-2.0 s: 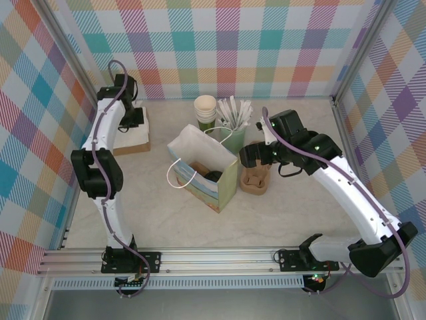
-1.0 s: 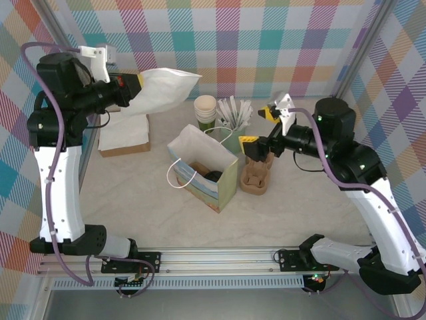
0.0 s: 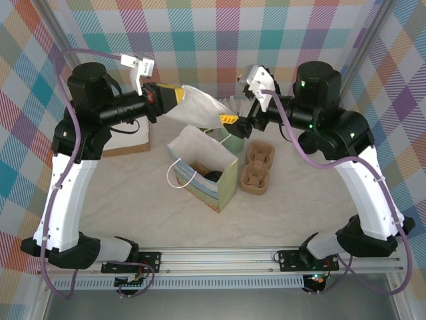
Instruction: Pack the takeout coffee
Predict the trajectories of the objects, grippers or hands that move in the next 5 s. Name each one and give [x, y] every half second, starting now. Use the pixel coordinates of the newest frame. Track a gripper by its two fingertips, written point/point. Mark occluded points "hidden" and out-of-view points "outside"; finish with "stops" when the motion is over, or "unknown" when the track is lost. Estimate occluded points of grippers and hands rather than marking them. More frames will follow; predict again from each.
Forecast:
white paper napkin: [197, 107] [200, 107] [202, 108] [205, 121] [207, 132] [206, 141] [202, 149] [199, 156] stops
robot's left gripper: [183, 91]/[183, 91] [186, 93]/[186, 93] [178, 91]/[185, 97] [133, 118]/[156, 124] [121, 144]/[147, 144] [121, 145]/[147, 144] [122, 145]/[148, 144] [123, 146]/[149, 145] stops
robot's right gripper: [221, 115]/[238, 81] [202, 117]/[212, 95] [210, 103]/[211, 103] [227, 114]/[227, 114] [219, 130]/[219, 129] [212, 140]/[212, 139] [203, 146]/[203, 145] [195, 159]/[195, 159] [197, 169]/[197, 169] [196, 170]/[198, 168] [192, 166]/[200, 159]

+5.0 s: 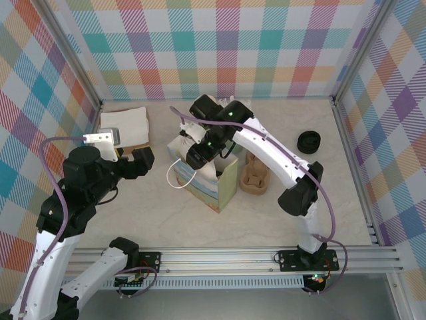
robot's left gripper: [125, 149]/[150, 148] [125, 149]/[150, 148] [125, 149]/[150, 148] [125, 149]/[151, 148] [125, 149]/[151, 148] [126, 148]/[151, 146] [114, 158]/[141, 151] [106, 170]/[132, 160] [110, 172]/[134, 162] [119, 163]/[143, 156] [131, 163]/[153, 159]
robot's right gripper: [192, 166]/[200, 159] [195, 162]/[204, 154] [203, 158]/[203, 158] [203, 169]/[203, 169] [197, 162]/[206, 153] [198, 156]/[210, 145] [249, 144]/[275, 133] [294, 164]/[321, 167] [285, 163]/[309, 165] [279, 157]/[301, 156] [281, 153]/[302, 152]

